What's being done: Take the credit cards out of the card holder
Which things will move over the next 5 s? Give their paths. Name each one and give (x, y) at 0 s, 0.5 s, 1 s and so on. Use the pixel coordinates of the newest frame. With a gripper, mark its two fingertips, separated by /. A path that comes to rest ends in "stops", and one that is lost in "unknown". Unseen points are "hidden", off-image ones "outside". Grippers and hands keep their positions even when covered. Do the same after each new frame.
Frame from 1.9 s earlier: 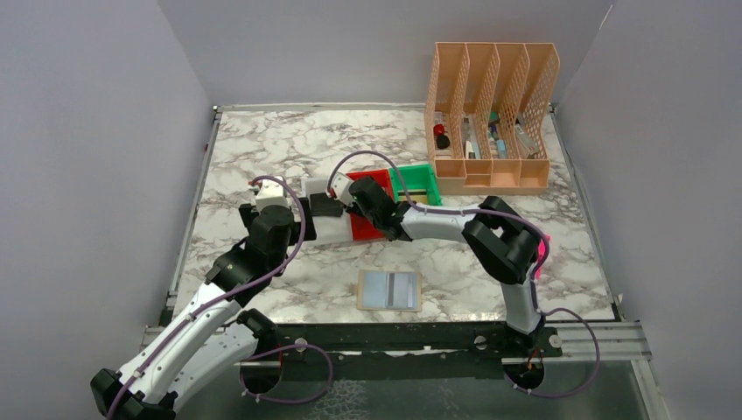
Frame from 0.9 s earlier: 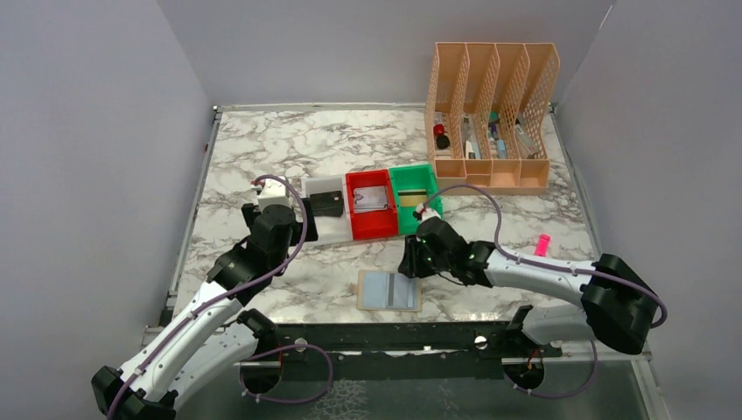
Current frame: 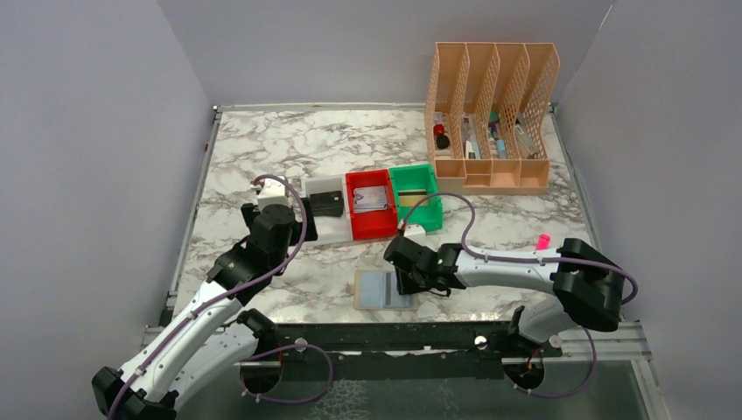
robot's left gripper: (272, 220)/(309, 216) (272, 219)/(308, 216) (273, 220)/(309, 216) (274, 220)/(310, 217) (276, 221)/(312, 218) (331, 261)/(357, 263) (345, 282)/(364, 284) (351, 290)/(357, 290) stops
robot's right gripper: (399, 287)/(408, 285) (400, 284)/(412, 281) (392, 284)/(404, 282) (396, 281)/(398, 281) (385, 283)/(389, 282) (393, 288)/(401, 287) (394, 289)/(405, 288) (388, 288)/(398, 287) (385, 287)/(393, 287) (386, 288)/(392, 288) (371, 284)/(376, 283)

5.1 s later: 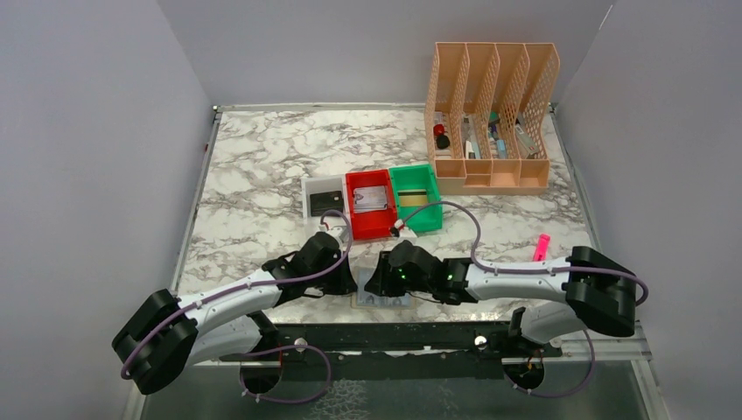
robot's left gripper: (356, 288)/(358, 288) (345, 277)/(356, 277) (357, 270)/(369, 271) (367, 279)/(378, 280) (377, 287)/(387, 289) (362, 290)/(370, 292) (363, 290)/(368, 291) stops
robot's right gripper: (366, 287)/(372, 287) (369, 279)/(379, 278) (388, 281)/(396, 282) (378, 282)/(383, 282) (380, 286)/(384, 287) (379, 286)/(383, 287) (378, 288)/(380, 289) (379, 288)/(381, 288) (381, 288)/(384, 289) stops

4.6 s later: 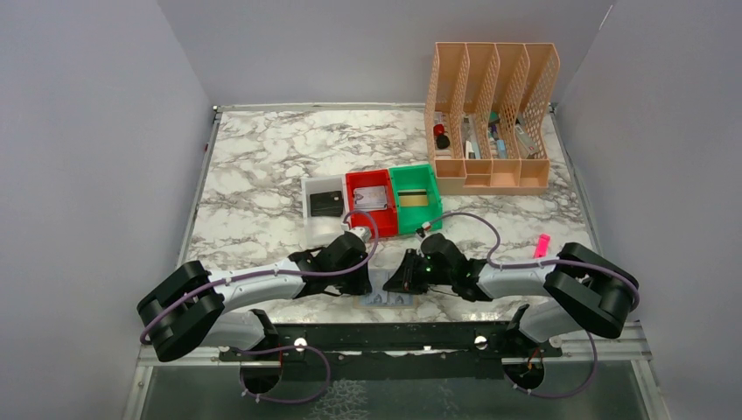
grey credit card: (377, 288) (380, 288) (383, 288) (383, 288) (383, 288) (383, 288) (383, 288) (384, 287) (389, 282) (394, 273) (392, 257)
robot's left gripper: (368, 289)/(371, 289) (368, 289)/(371, 289) (368, 289)/(370, 289) (369, 278)/(377, 279) (371, 286)/(379, 287) (372, 288)/(377, 288) (372, 288)/(377, 288) (372, 288)/(376, 288) (367, 287)/(371, 287) (363, 284)/(371, 285) (343, 248)/(370, 252)
robot's right gripper: (384, 287)/(386, 288) (386, 287)/(386, 287) (393, 286)/(393, 286) (391, 290)/(391, 290) (390, 289)/(391, 289) (385, 288)/(387, 289) (385, 290)/(387, 290) (384, 289)/(384, 289) (393, 285)/(393, 285) (397, 274)/(397, 274) (396, 259)/(396, 259)

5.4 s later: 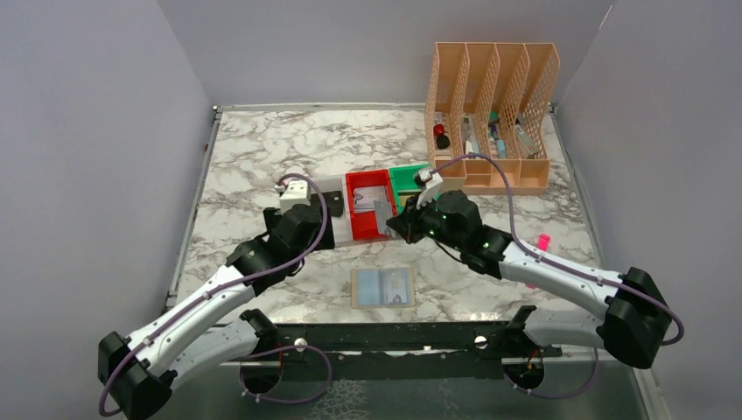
grey credit card: (385, 218) hidden hidden hidden hidden hidden (371, 203) stops
robot's left gripper: (293, 230)/(328, 229) (287, 235)/(322, 234) (282, 234)/(317, 231) (279, 233)/(314, 229) (278, 233)/(313, 229) (278, 233)/(313, 229) (279, 233)/(314, 230) (285, 235)/(320, 234) (332, 243)/(358, 247) (368, 264)/(387, 272) (379, 282)/(393, 287)
robot's right gripper: (388, 220)/(388, 220) (381, 203)/(381, 203) (375, 193)/(375, 193) (371, 188)/(371, 188) (371, 193)/(372, 189) (367, 199)/(371, 191) (377, 206)/(400, 187) (397, 271)/(410, 268) (393, 285)/(403, 284) stops

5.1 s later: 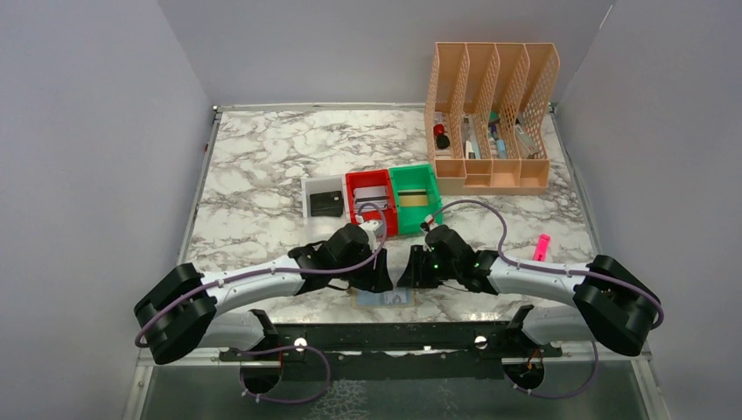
pale patterned credit card: (395, 287) (395, 287) (395, 287) (394, 287) (391, 287) (388, 286) (384, 285) stops
robot's left gripper: (380, 283)/(393, 287) (377, 289)/(384, 291) (378, 288)/(383, 290) (377, 288)/(383, 290) (377, 288)/(383, 290) (380, 289)/(384, 289) (378, 288)/(378, 288) (370, 286)/(370, 286) stops

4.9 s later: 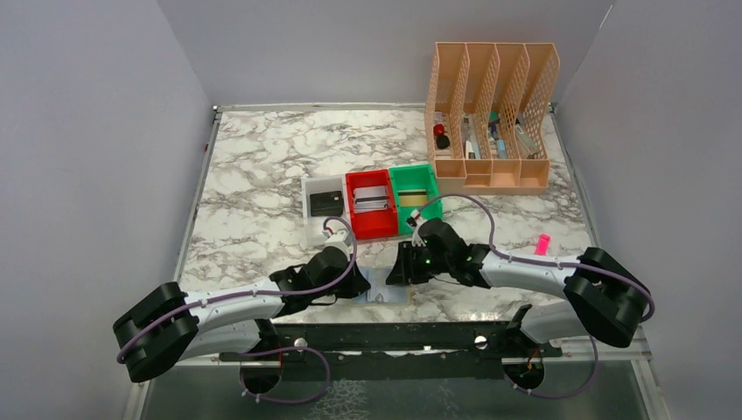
robot's left gripper: (370, 285)/(370, 285) (371, 284)/(374, 284) (372, 286)/(377, 286) (372, 285)/(381, 284) (371, 282)/(385, 280) (373, 283)/(380, 283) (372, 285)/(374, 285) (373, 287)/(374, 287) (372, 286)/(372, 286) (367, 285)/(367, 285) (366, 284)/(366, 284)

